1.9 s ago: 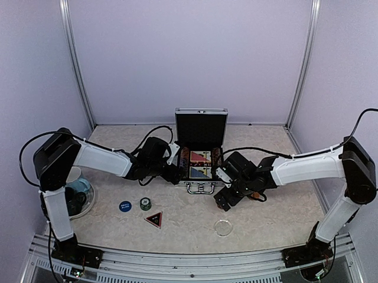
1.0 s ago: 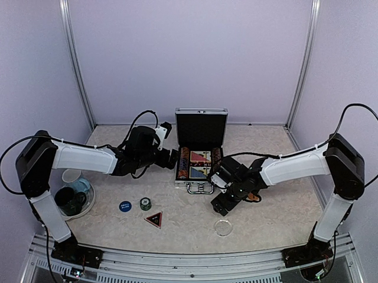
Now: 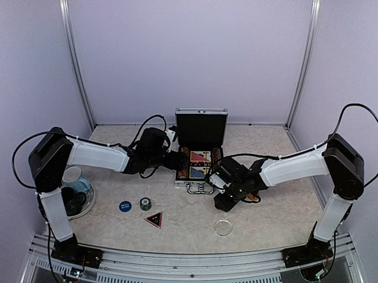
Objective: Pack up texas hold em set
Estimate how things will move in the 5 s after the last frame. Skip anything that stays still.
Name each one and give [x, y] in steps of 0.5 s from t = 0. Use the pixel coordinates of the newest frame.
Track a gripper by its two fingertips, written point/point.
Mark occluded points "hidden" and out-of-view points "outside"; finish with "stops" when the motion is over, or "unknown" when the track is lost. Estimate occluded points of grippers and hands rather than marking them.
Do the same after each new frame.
red poker chip stack: hidden hidden hidden hidden hidden hidden hidden hidden hidden [212, 183] [195, 167]
robot's left gripper: [168, 151]/[188, 158] [180, 162]/[199, 169] [172, 161]/[192, 168] [178, 162]/[197, 168] [194, 171]/[208, 174] [203, 182]/[213, 184] [209, 185]/[217, 186] [215, 187]/[220, 188] [221, 190]/[221, 190] [214, 178]/[214, 178] [193, 164]/[193, 164]
robot's right gripper: [217, 206]/[224, 200] [217, 206]/[223, 200] [219, 202]/[226, 197] [219, 195]/[225, 190] [216, 193]/[222, 186] [214, 192]/[220, 185] [214, 192]/[220, 185] [213, 194]/[219, 187] [215, 193]/[220, 186] [213, 192]/[231, 172] [224, 186]/[244, 167]

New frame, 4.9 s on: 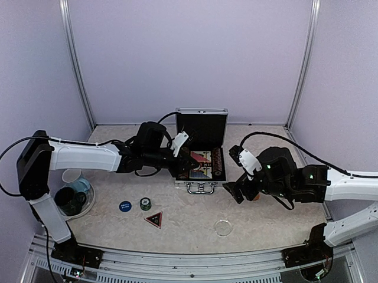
red poker chip stack: [197, 166] [181, 173] hidden hidden hidden [184, 174] stops
robot's left gripper: [197, 164]/[198, 164] [183, 172]/[183, 173] [182, 175]/[182, 176] [182, 171]/[182, 172] [182, 172]/[184, 175] [181, 172]/[186, 179] [179, 168]/[186, 178] [177, 162]/[184, 171] [186, 175]/[186, 175] [184, 185]/[184, 185] [184, 184]/[184, 184]
robot's right gripper: [224, 185]/[243, 166] [225, 186]/[245, 168] [223, 190]/[242, 171] [221, 192]/[240, 173] stops

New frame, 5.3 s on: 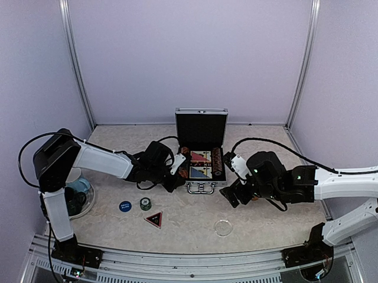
robot's left gripper: [184, 182]/[184, 182] [183, 174]/[183, 174] [191, 178]/[192, 179] [203, 178]/[204, 179] [193, 183]/[197, 186] [171, 160]/[189, 170] [136, 167]/[159, 167] [127, 182]/[150, 182] [133, 196]/[153, 198] [138, 202]/[156, 204] [139, 203]/[154, 205]
robot's right gripper: [220, 191]/[240, 173] [220, 192]/[239, 173] [213, 200]/[231, 181] [206, 204]/[224, 185] [216, 184]/[236, 166] [221, 184]/[242, 167] [220, 185]/[239, 168] [217, 189]/[236, 171] [218, 191]/[237, 173] stops

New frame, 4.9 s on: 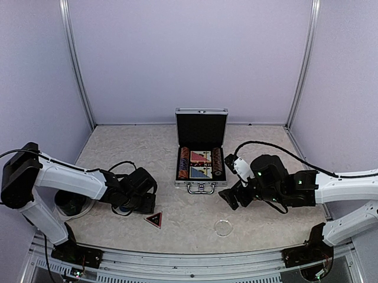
robot's left gripper: [139, 203]/[154, 205] [139, 205]/[152, 206] [141, 206]/[150, 207] [141, 206]/[150, 208] [143, 195]/[152, 196] [152, 192]/[161, 194] [165, 200]/[173, 205] [171, 206]/[178, 212] stops
robot's right gripper: [220, 193]/[239, 175] [220, 194]/[239, 176] [220, 193]/[239, 176] [220, 194]/[239, 176] [220, 194]/[239, 176] [213, 184]/[230, 175] [187, 185]/[198, 189] [174, 183]/[182, 192] [169, 192]/[176, 201] [170, 197]/[175, 203] [171, 199]/[175, 205]

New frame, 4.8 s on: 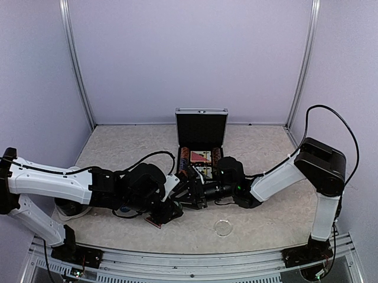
green poker chip stack: [178, 206] [178, 206] hidden [185, 206] [196, 187] [217, 179] [220, 177] [219, 175] hidden [218, 175] [218, 175]
robot's left gripper: [174, 206]/[181, 213] [174, 206]/[181, 213] [172, 207]/[179, 214] [168, 195]/[187, 211] [144, 177]/[164, 184] [139, 185]/[160, 189] stops
robot's right gripper: [171, 199]/[175, 203] [171, 201]/[175, 207] [173, 205]/[174, 207] [179, 204]/[180, 206] [194, 186]/[196, 186] [216, 173]/[219, 170] [221, 175]/[224, 171] [220, 176]/[223, 172] [215, 174]/[218, 170] [219, 175]/[224, 168] [219, 174]/[232, 158]

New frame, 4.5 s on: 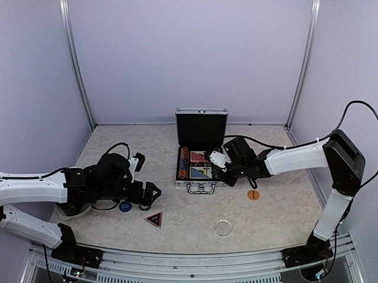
robot's left gripper: [139, 188]/[160, 192] [139, 187]/[160, 192] [139, 187]/[160, 191] [136, 191]/[158, 195] [134, 203]/[156, 208] [137, 205]/[156, 210] [140, 204]/[156, 208] [141, 203]/[156, 207] [144, 204]/[152, 206] stops
robot's right gripper: [219, 175]/[224, 168] [219, 174]/[232, 158] [220, 167]/[237, 151] [220, 167]/[239, 155] [221, 172]/[240, 161] [223, 174]/[242, 162] stops

